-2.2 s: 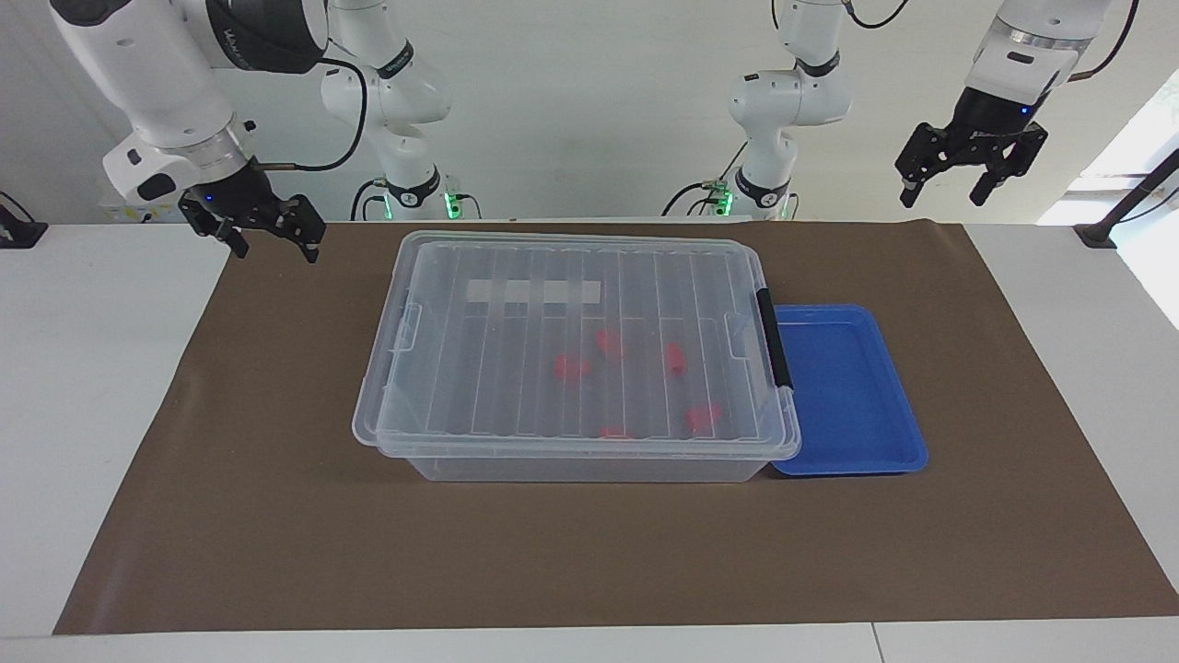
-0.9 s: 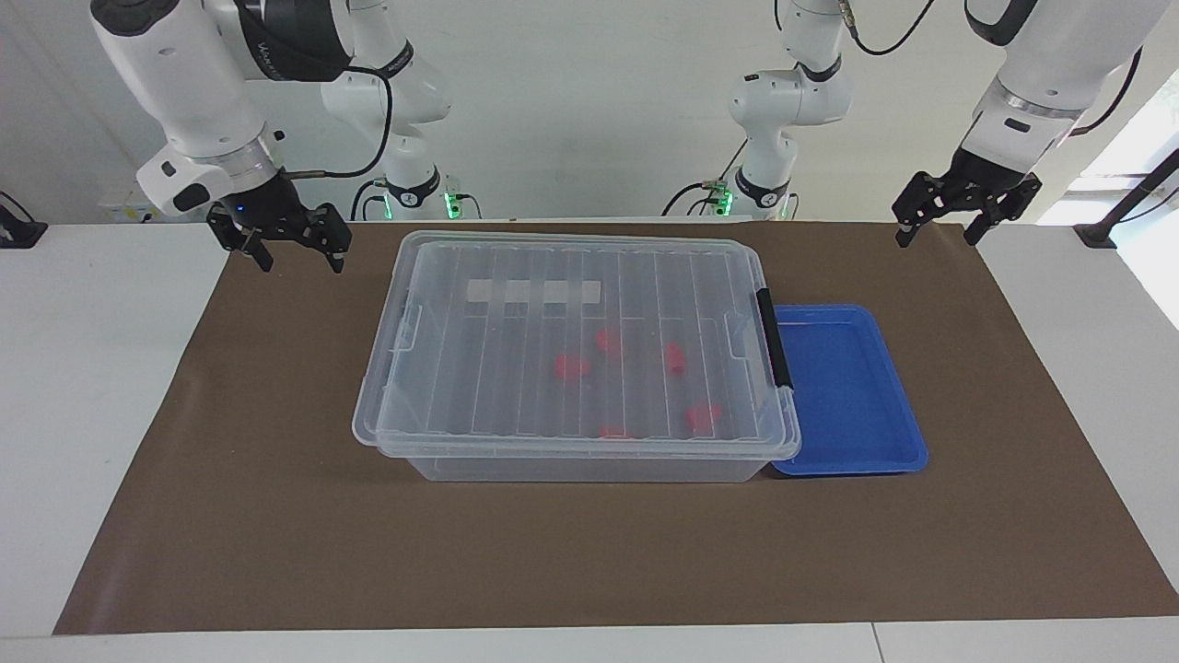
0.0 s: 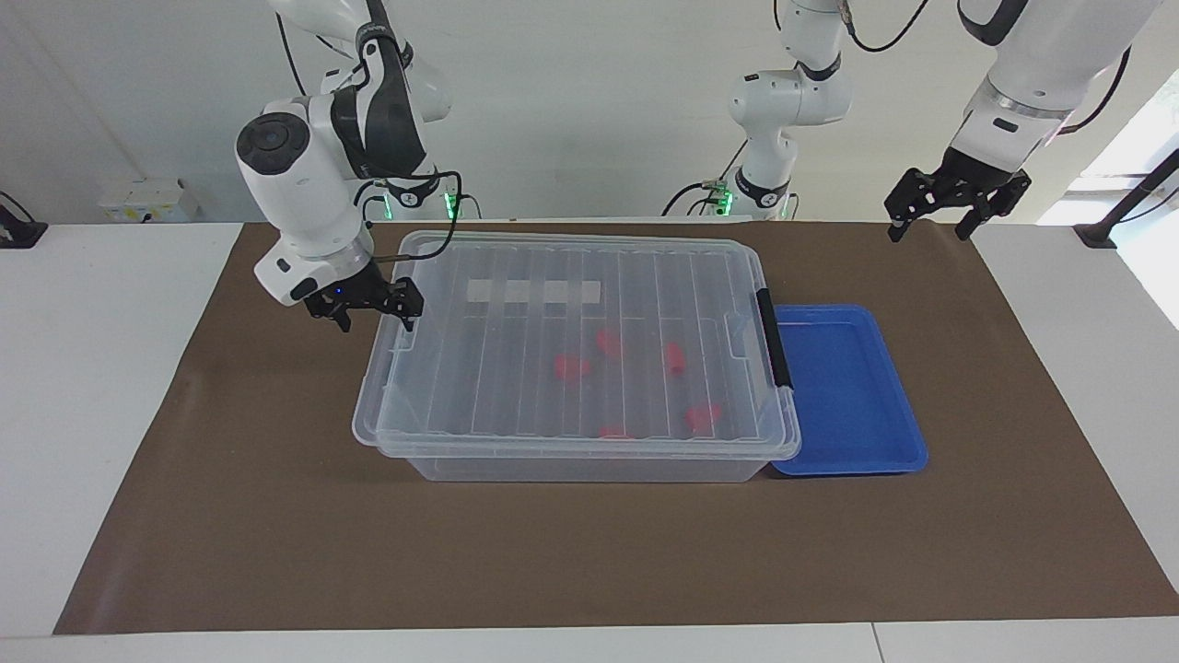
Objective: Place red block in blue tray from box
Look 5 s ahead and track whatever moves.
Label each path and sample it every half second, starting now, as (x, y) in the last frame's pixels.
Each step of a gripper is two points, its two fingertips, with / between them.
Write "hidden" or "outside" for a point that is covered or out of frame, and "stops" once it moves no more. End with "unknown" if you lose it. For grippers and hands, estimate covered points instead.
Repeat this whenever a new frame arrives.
clear plastic box lid: (577, 341) (577, 341) (572, 340) (555, 339) (524, 339) (495, 339) (477, 337) (465, 337) stops
robot's left gripper: (899, 234)/(963, 230) (896, 233)/(958, 230) (893, 235)/(956, 232) (887, 236)/(950, 233) (882, 239)/(945, 237) (875, 236)/(939, 234) (780, 265)/(839, 262) (714, 297)/(767, 289) (686, 324)/(736, 314) (670, 348)/(718, 339) (652, 362)/(698, 354)
robot's right gripper: (349, 326)/(407, 326) (353, 325)/(410, 325) (338, 325)/(395, 325) (309, 327)/(367, 325) (276, 328)/(336, 324) (249, 326)/(310, 322) (233, 325)/(294, 320) (213, 323)/(275, 317) (203, 321)/(265, 316) stops

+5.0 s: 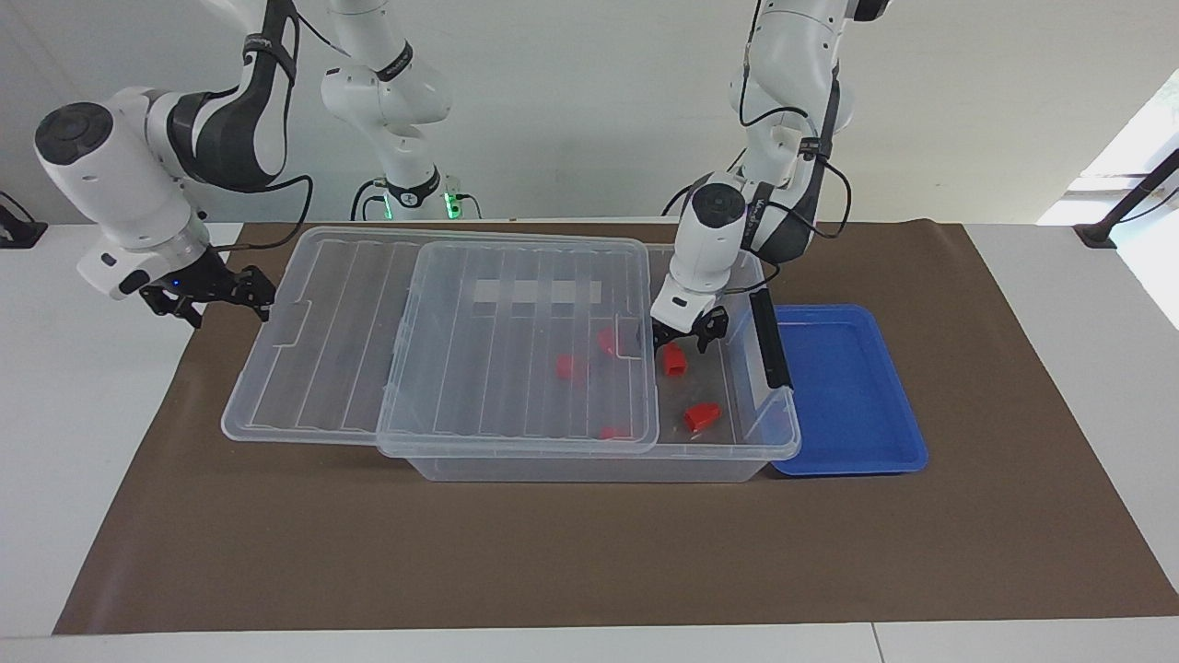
red block: (674, 359) (675, 359) (680, 352) (722, 312) (794, 312) (847, 343) (839, 381) (836, 391) stops
robot's left gripper: (653, 361)/(699, 353) (662, 363)/(682, 359) (671, 353)/(688, 349) (702, 304)/(720, 300) (785, 308)/(804, 304) (843, 337)/(862, 335) (831, 387)/(849, 385) (828, 391)/(848, 389) (822, 376)/(873, 371) (863, 317)/(922, 311) (894, 275)/(954, 266)
robot's right gripper: (199, 322)/(262, 316) (196, 322)/(261, 316) (210, 317)/(276, 312) (212, 311)/(279, 307) (212, 302)/(278, 299) (240, 284)/(306, 284) (247, 287)/(308, 286) (221, 312)/(229, 312) (229, 325)/(230, 325) (253, 329)/(253, 329) (272, 331)/(272, 331)

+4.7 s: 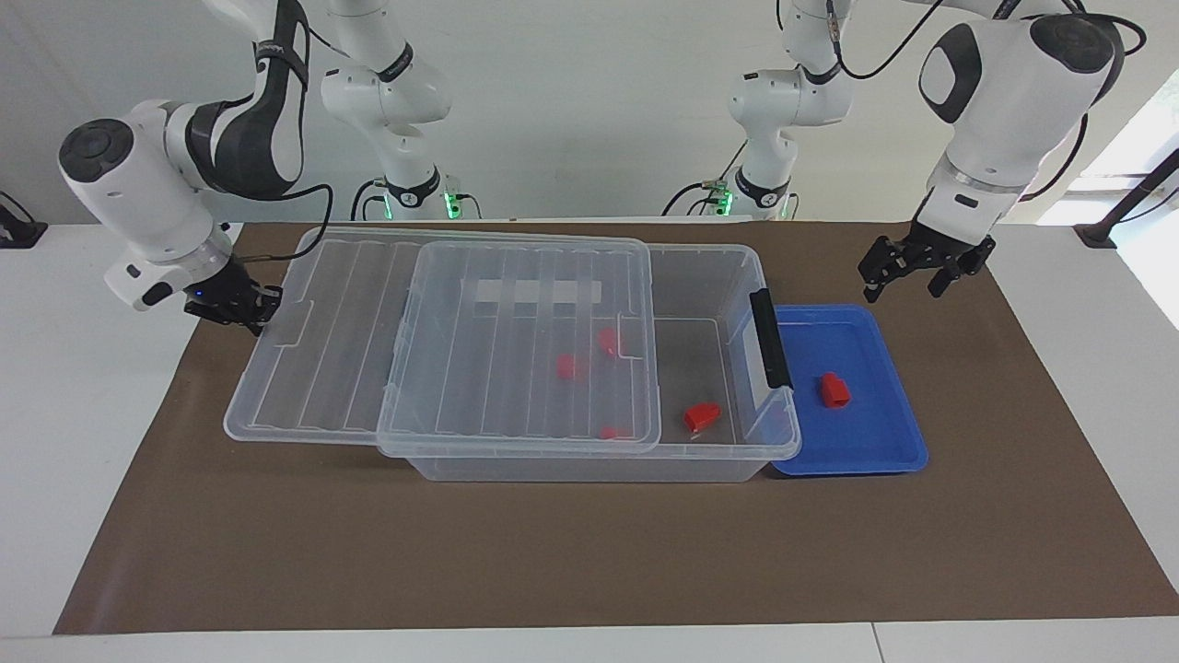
clear plastic box lid: (459, 337) (482, 338) (506, 339) (526, 339) (544, 339) (558, 339) (565, 339) stops
robot's left gripper: (876, 296)/(936, 289) (901, 270)/(961, 261) stops
robot's right gripper: (260, 330)/(261, 330) (279, 334)/(279, 334) (313, 336)/(314, 336) (329, 337)/(330, 337) (343, 338)/(343, 338) (358, 337)/(358, 337) (366, 337)/(367, 337) (366, 337)/(367, 337) (366, 337)/(367, 337) (351, 329)/(370, 330) (311, 311)/(360, 314)

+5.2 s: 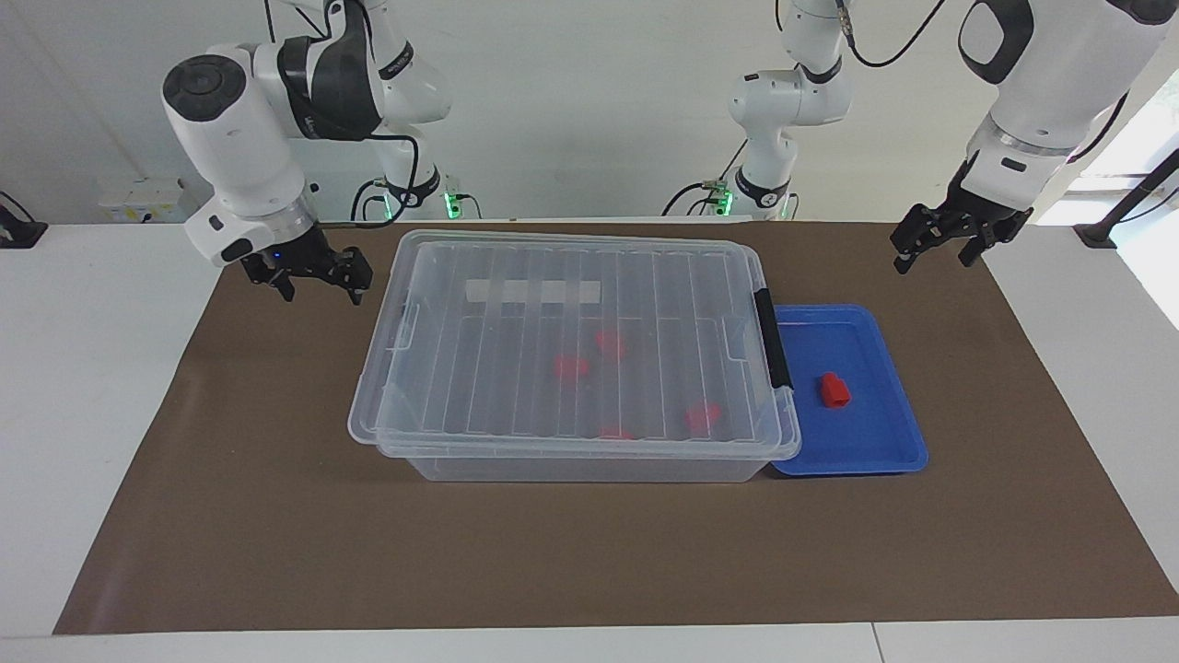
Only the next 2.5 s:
robot's right gripper: (293, 296)/(355, 299) (271, 267)/(335, 272) (262, 255)/(327, 260) stops

